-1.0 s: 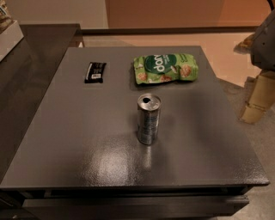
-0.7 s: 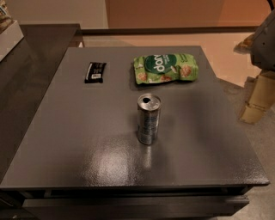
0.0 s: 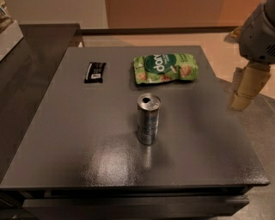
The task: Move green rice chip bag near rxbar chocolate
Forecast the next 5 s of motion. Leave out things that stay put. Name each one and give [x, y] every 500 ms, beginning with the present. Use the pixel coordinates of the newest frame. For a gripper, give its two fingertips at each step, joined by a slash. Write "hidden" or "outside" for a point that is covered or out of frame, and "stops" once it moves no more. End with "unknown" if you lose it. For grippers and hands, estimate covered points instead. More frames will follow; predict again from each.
green rice chip bag: [166, 69] [166, 69] [166, 69] [166, 69] [166, 69] [166, 69] [166, 69] [166, 67] [166, 65] [160, 59] [149, 57]
robot gripper with tan fingers: [233, 112]/[225, 40] [219, 101]/[211, 35] [207, 90]/[198, 32] [197, 84]/[188, 32] [186, 81]/[178, 34] [180, 80]/[173, 39] [176, 80]/[169, 46] [173, 77]/[170, 54] [173, 72]/[171, 59] [167, 66]/[165, 53] [157, 63]/[154, 51]

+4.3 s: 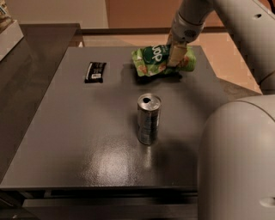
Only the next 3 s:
green rice chip bag: [164, 60] [153, 58] [141, 56] [132, 55] [126, 57] [124, 60] [127, 68]
robot gripper with tan fingers: [171, 67]/[168, 54] [160, 64]/[158, 52] [150, 62]/[147, 49] [141, 61]/[138, 49] [135, 63]/[133, 50] [133, 66]/[128, 47] [137, 74]/[123, 31]

